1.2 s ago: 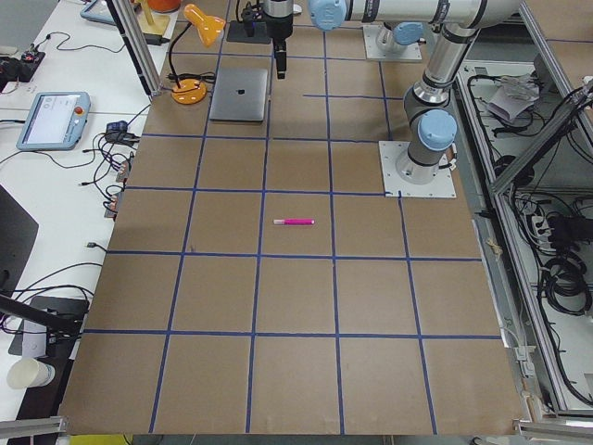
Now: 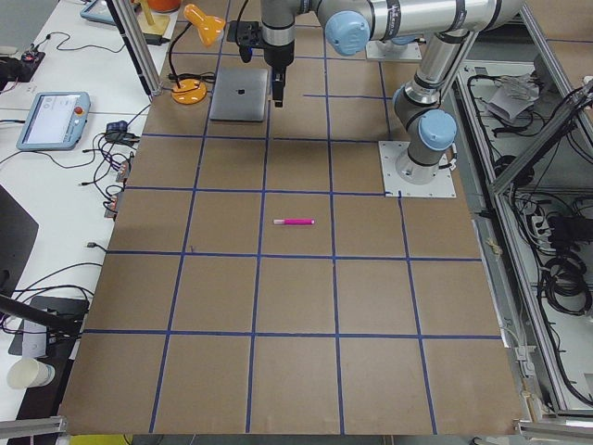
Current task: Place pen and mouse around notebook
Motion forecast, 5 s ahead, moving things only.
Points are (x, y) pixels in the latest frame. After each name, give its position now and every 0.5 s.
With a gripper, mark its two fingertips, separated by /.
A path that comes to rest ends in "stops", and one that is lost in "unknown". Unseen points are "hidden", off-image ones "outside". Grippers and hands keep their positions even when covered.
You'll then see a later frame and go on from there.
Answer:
white computer mouse: hidden hidden (290, 8) (290, 8) (289, 8) (277, 9) (259, 12) (254, 20) (252, 30) stops
left gripper: outside outside (289, 11)/(289, 5) (289, 11)/(289, 5) (290, 12)/(290, 5) (277, 14)/(277, 7) (258, 18)/(258, 10) (252, 25)/(252, 17) (250, 33)/(250, 26) outside outside
right gripper: (278, 107)/(278, 101) (287, 155)/(287, 148) (296, 203)/(296, 196) (299, 226)/(299, 217) (297, 228)/(297, 220) (296, 228)/(296, 220) (296, 227)/(296, 220) (297, 227)/(297, 220) (299, 227)/(299, 220) (300, 220)/(299, 214) (300, 213)/(298, 207)

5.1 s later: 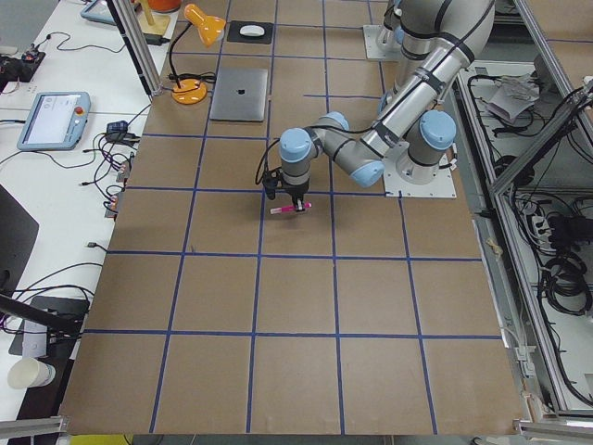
pink pen: (290, 209) (273, 155) (279, 131) (287, 110) (294, 94) stops
right gripper: (300, 210)/(298, 205) (282, 153)/(279, 149) (286, 128)/(282, 125) (292, 105)/(287, 104) (297, 86)/(291, 86) (298, 82)/(292, 81) (299, 78)/(293, 76) (293, 77)/(290, 75) (286, 78)/(284, 74) (281, 78)/(281, 73) (281, 78)/(281, 73)

